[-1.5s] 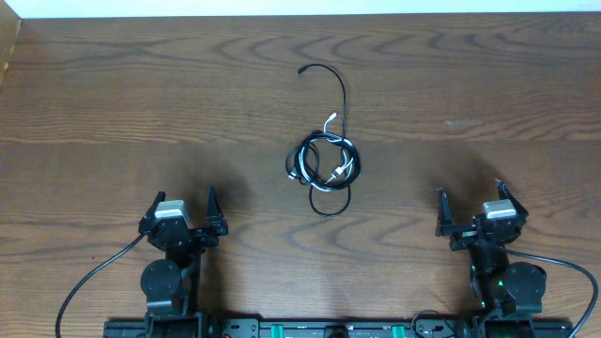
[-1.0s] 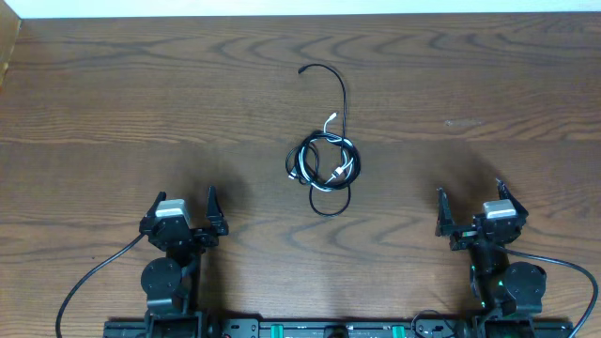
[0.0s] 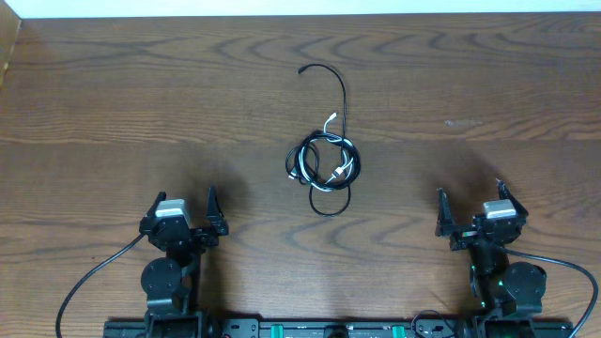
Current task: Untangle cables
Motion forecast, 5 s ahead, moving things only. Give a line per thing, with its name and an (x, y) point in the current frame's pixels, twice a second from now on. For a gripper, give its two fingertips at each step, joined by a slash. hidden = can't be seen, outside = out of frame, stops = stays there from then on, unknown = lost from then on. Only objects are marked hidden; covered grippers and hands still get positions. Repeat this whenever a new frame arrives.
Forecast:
black cable: (326, 155) (326, 155) (326, 155) (326, 155) (326, 155) (326, 155) (326, 156) (327, 158) (313, 125) (330, 110) (337, 108)
white cable: (326, 161) (326, 161) (326, 161) (326, 161) (326, 161) (326, 161) (325, 162) (323, 165) (292, 150) (318, 143) (325, 141)
robot's left gripper: (167, 194)/(213, 190) (167, 194)/(213, 190) (182, 190)/(227, 192) (198, 162)/(242, 170) (228, 129)/(269, 140) (273, 108)/(308, 126) (290, 140)/(310, 156) (299, 150)/(300, 151) (298, 108)/(299, 108) (313, 82)/(314, 82) (324, 71)/(325, 71)
robot's right gripper: (441, 192)/(495, 184) (441, 192)/(495, 184) (422, 200)/(472, 181) (422, 199)/(473, 174) (407, 154)/(448, 129) (403, 127)/(435, 112) (401, 130)/(433, 115) (399, 130)/(430, 115) (377, 122)/(403, 110) (346, 126)/(371, 114) (337, 130)/(363, 117)

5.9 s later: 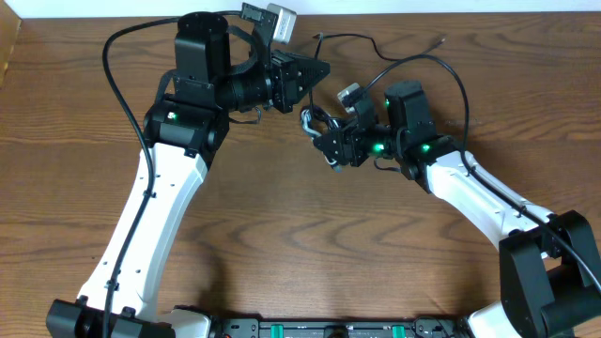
black cable: (342, 105) (346, 107) (349, 108) (359, 111) (366, 112) (364, 117) (362, 126) (368, 139) stops
white cable: (322, 137) (347, 139) (350, 141) (348, 143) (350, 145) (350, 153) (348, 167) (355, 167) (358, 166) stops
robot's left gripper: (327, 65)/(328, 66) (290, 81)/(291, 81) (278, 127)/(279, 127) (325, 138)/(326, 138) (333, 145)/(341, 145) (302, 147)/(322, 144) (277, 156)/(297, 155) (277, 156)/(297, 157) (299, 157)/(318, 165) (348, 155)/(365, 173) (373, 172)/(388, 192)
robot's right gripper: (315, 143)/(326, 134) (347, 132)/(347, 132) (347, 134)/(347, 134) (340, 136)/(340, 136) (341, 135)/(341, 135) (346, 134)/(346, 134) (336, 152)/(350, 156) (358, 156)/(392, 166) (388, 149)/(424, 160) (434, 142)/(469, 159) (434, 143)/(469, 159)

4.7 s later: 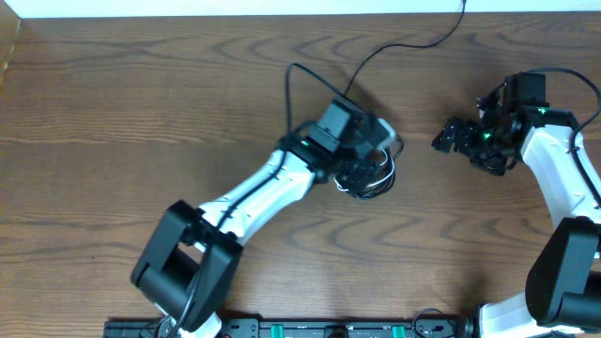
black cable: (372, 142) (372, 142) (373, 143) (374, 143) (377, 146) (379, 148) (383, 151) (376, 143) (359, 116) (353, 107) (349, 105)
white cable: (361, 167) (361, 167) (363, 168) (365, 169) (368, 172) (371, 175) (376, 179) (365, 172) (335, 151) (325, 134) (312, 129)
robot's left gripper: (367, 157)/(384, 177) (369, 169)/(385, 189) (370, 185)/(381, 201) (378, 182)/(389, 198) (385, 189)/(396, 206) (392, 197)/(400, 211) (397, 203)/(403, 215) (383, 192)/(384, 193) (332, 149)/(333, 150) (328, 125)/(329, 125) (309, 110)/(310, 110)
robot's right gripper: (434, 143)/(469, 159) (434, 144)/(469, 160) (434, 144)/(469, 160) (433, 144)/(469, 160) (433, 144)/(469, 160) (433, 145)/(469, 161) (433, 145)/(469, 161) (429, 141)/(463, 156) (390, 122)/(411, 124) (345, 126)/(364, 127) (354, 127)/(354, 127)

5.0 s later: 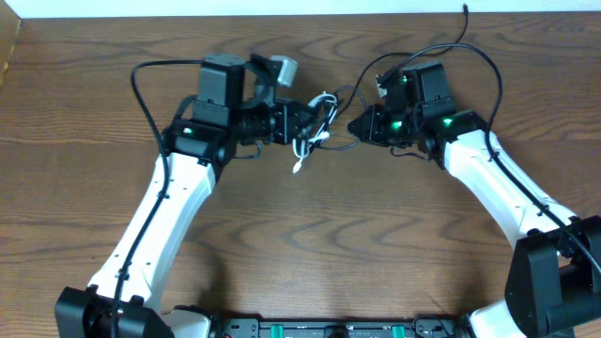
black cable: (347, 105) (369, 102) (381, 103) (335, 135) (340, 137) (347, 136) (350, 136) (353, 136) (355, 137) (352, 145) (345, 155)
white cable: (312, 130) (319, 118) (322, 113) (304, 147) (314, 146) (327, 142) (333, 140) (337, 142) (341, 144) (336, 152) (325, 162)
robot's left gripper: (314, 112)/(315, 113) (253, 94)/(254, 94) (244, 98)/(245, 98) (263, 122)/(269, 123) (270, 128)/(301, 150) (294, 145)/(325, 157) (294, 155)/(330, 152) (311, 159)/(340, 153) (336, 149)/(338, 149) (308, 148)/(310, 148) (307, 151)/(309, 151)
robot's right gripper: (351, 127)/(351, 127) (453, 119)/(453, 119) (480, 116)/(480, 116) (384, 143)/(384, 143) (391, 142)/(391, 142) (392, 143)/(392, 143) (392, 143)/(392, 143) (392, 144)/(392, 144) (393, 144)/(393, 144) (403, 140)/(406, 140) (381, 139)/(400, 138)

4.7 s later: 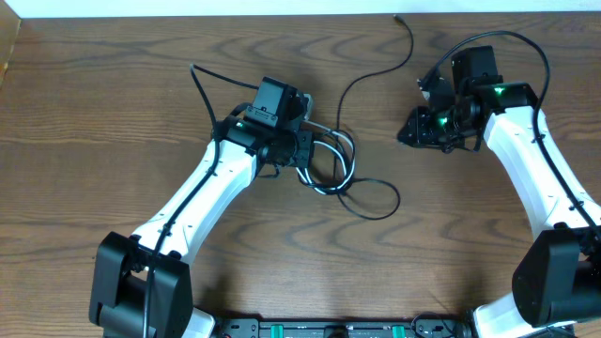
black cable: (345, 155) (345, 156) (345, 156) (345, 156) (345, 156) (345, 149) (370, 138) (389, 141) (371, 168) (357, 178) (357, 178)
white cable: (325, 161) (325, 162) (325, 162) (325, 162) (325, 162) (330, 154) (338, 158) (343, 170) (334, 181) (323, 184) (323, 184)
robot's left gripper: (307, 150)/(308, 151) (307, 149)/(309, 149) (307, 149)/(309, 150) (307, 150)/(309, 150) (307, 150)/(309, 150) (307, 150)/(309, 150) (299, 149)/(300, 149) (284, 146)/(285, 146) stops
robot's right gripper: (399, 136)/(409, 138) (356, 155)/(375, 149) (331, 203)/(346, 195) (342, 202)/(346, 200) (336, 206)/(344, 202) (343, 176)/(343, 176) (424, 81)/(424, 81) (548, 75)/(548, 75) (476, 116)/(503, 126) (392, 107)/(416, 107) (306, 126)/(322, 127)

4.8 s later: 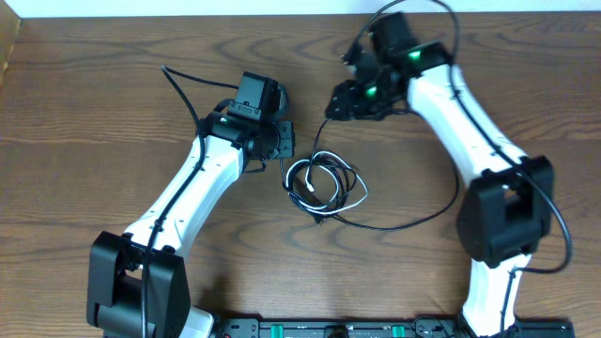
black cable: (357, 178) (357, 178) (357, 177) (363, 163) (366, 144) (361, 151) (357, 148) (358, 150) (363, 157) (368, 163) (370, 175)
white cable: (323, 184) (323, 184) (324, 184) (320, 170) (311, 135) (310, 139) (301, 132) (302, 133) (308, 147) (314, 161) (316, 186)
robot's left gripper: (283, 142)/(285, 142) (283, 142)/(285, 142) (283, 142)/(285, 142) (283, 138)/(284, 138) (311, 81)/(312, 82) (300, 72)/(302, 73) (297, 73)/(299, 74) (297, 76)/(298, 77) (295, 78)/(296, 78) (268, 118)/(275, 119) (258, 115)/(277, 122)
robot's right gripper: (324, 115)/(344, 115) (303, 132)/(314, 133) (312, 135)/(312, 135) (460, 71)/(460, 71) (449, 102)/(477, 112) (381, 113)/(401, 107) (336, 131)/(345, 112) (328, 141)/(330, 118) (295, 148)/(294, 139) (315, 141)/(315, 141) (339, 186)/(339, 186)

